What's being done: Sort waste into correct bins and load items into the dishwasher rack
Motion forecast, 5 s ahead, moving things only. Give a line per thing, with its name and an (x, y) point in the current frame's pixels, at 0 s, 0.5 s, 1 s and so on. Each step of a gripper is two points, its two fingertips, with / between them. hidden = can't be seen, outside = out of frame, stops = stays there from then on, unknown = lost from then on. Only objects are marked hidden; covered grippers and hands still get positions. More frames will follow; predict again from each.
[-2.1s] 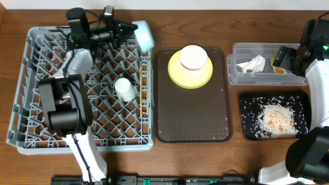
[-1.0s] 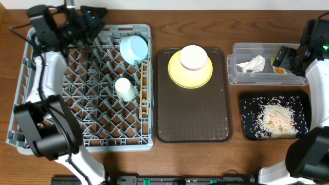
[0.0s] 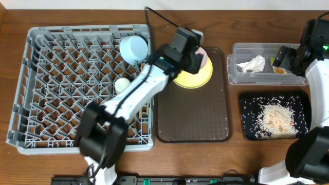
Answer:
pale pink bowl: (193, 58) (193, 58) (191, 63) (187, 73) (183, 82) (182, 84) hidden hidden (182, 79) (156, 49) (142, 56)
yellow plate: (190, 68) (190, 68) (188, 74) (183, 83) (179, 92) stops
robot's left gripper: (196, 49)/(209, 55) (193, 70)/(199, 73) (188, 80)/(191, 82) (172, 104)/(174, 104) (184, 64)/(195, 69) (200, 74)/(210, 79) (198, 82)/(204, 85) (197, 85)/(200, 87) (198, 78)/(199, 78) (156, 31)/(157, 31) (144, 44)/(144, 43)

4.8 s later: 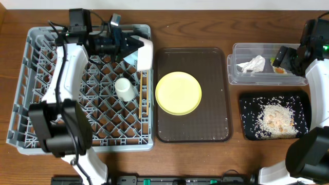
pale pink bowl: (143, 53) (141, 60) (137, 69) (134, 73) stops
yellow plate: (178, 94) (178, 94) (178, 94) (178, 94) (178, 94) (178, 94) (178, 94) (178, 94) (179, 89) (180, 84) (133, 64)
robot's left gripper: (145, 39)/(145, 38) (135, 45)/(135, 43) (127, 51)/(129, 46) (101, 46)/(107, 38) (151, 50)/(165, 51) (203, 74)/(211, 78) (207, 92)/(212, 96) (206, 94)/(210, 96) (205, 95)/(208, 98) (208, 88)/(208, 89) (149, 50)/(150, 49)

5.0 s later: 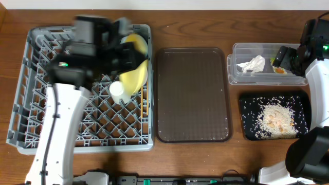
yellow plate: (133, 64) (138, 89) (142, 100) (146, 108) (146, 108) (146, 108) (140, 109) (131, 112) stops
robot's left gripper: (149, 50)/(150, 49) (138, 66)/(138, 65) (135, 84)/(136, 82) (101, 83)/(106, 74) (91, 75)/(91, 75) (156, 65)/(157, 65) (165, 97)/(166, 97) (136, 83)/(144, 84) (114, 43)/(137, 43) (51, 48)/(77, 36) (47, 49)/(75, 36)

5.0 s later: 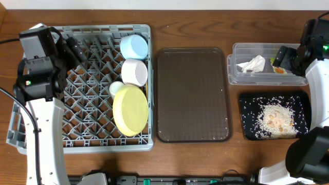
robot's left gripper: (47, 49)/(75, 36) (47, 50)/(75, 36) (47, 50)/(75, 36) (47, 50)/(75, 36) (47, 50)/(75, 36) (47, 50)/(75, 36) (47, 50)/(75, 36) (47, 50)/(75, 36) (47, 50)/(75, 36) (43, 56)/(73, 43) (28, 77)/(66, 64)
robot's right gripper: (282, 59)/(309, 70) (273, 45)/(304, 55) (303, 50)/outside (280, 83)/(311, 92) (260, 96)/(287, 101) (252, 99)/(278, 104) (245, 104)/(274, 105) stops

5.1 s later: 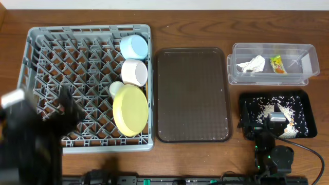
robot's left gripper: (28, 94)/(68, 81) (45, 118)/(78, 107) (63, 103)/(89, 95) (69, 104)/(91, 95) (71, 103)/(91, 95) (78, 106)/(100, 98) (76, 105)/(104, 99) (75, 104)/(104, 99) (72, 102)/(102, 97) (69, 100)/(101, 96) (69, 99)/(101, 96)

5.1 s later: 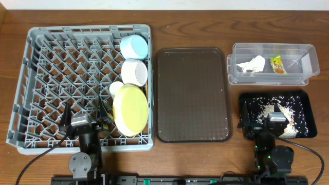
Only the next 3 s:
yellow plate: (131, 110) (130, 110) (146, 123) (146, 125) stops
robot's left gripper: (69, 99)/(101, 96) (74, 101)/(104, 98) (77, 104)/(106, 100) stops

